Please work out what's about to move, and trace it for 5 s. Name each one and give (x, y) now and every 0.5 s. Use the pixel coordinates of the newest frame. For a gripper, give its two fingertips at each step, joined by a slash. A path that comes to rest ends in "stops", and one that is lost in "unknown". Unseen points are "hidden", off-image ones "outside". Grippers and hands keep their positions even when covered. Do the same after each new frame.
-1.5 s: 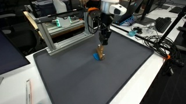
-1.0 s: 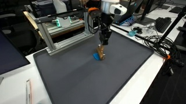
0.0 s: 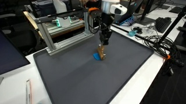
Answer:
wooden dough roller: (101, 52) (101, 52) (101, 52) (100, 52) (100, 52) (99, 52) (98, 53) (97, 53) (97, 53) (98, 53) (100, 52)
gripper: (105, 42)/(103, 39) (105, 42)/(102, 39) (105, 42)/(102, 39) (105, 42)/(102, 39) (104, 42)/(102, 39) (104, 42)/(101, 39) (102, 43)/(99, 39) (102, 43)/(99, 39) (102, 43)/(100, 39) (102, 43)/(100, 39) (105, 42)/(102, 38)

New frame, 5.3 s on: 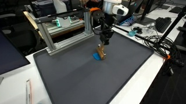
wooden dough roller: (101, 52) (102, 51) (102, 51) (102, 51) (104, 50) (104, 42) (94, 29) (89, 24) (84, 18) (82, 17) (82, 19)
gripper: (105, 42)/(103, 38) (106, 42)/(103, 38) (106, 42)/(104, 38) (106, 42)/(104, 38) (106, 41)/(104, 37) (103, 30)/(104, 26) (91, 14)/(94, 13) (81, 9)/(86, 8) (76, 4)/(81, 3) (80, 3)/(85, 2) (78, 8)/(83, 7)

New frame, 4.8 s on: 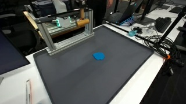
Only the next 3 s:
gripper: (79, 6)/(84, 5) (77, 10)/(82, 9) (76, 10)/(82, 9) (73, 8)/(83, 6) (75, 1)/(85, 1) outside (99, 5)/(108, 5)

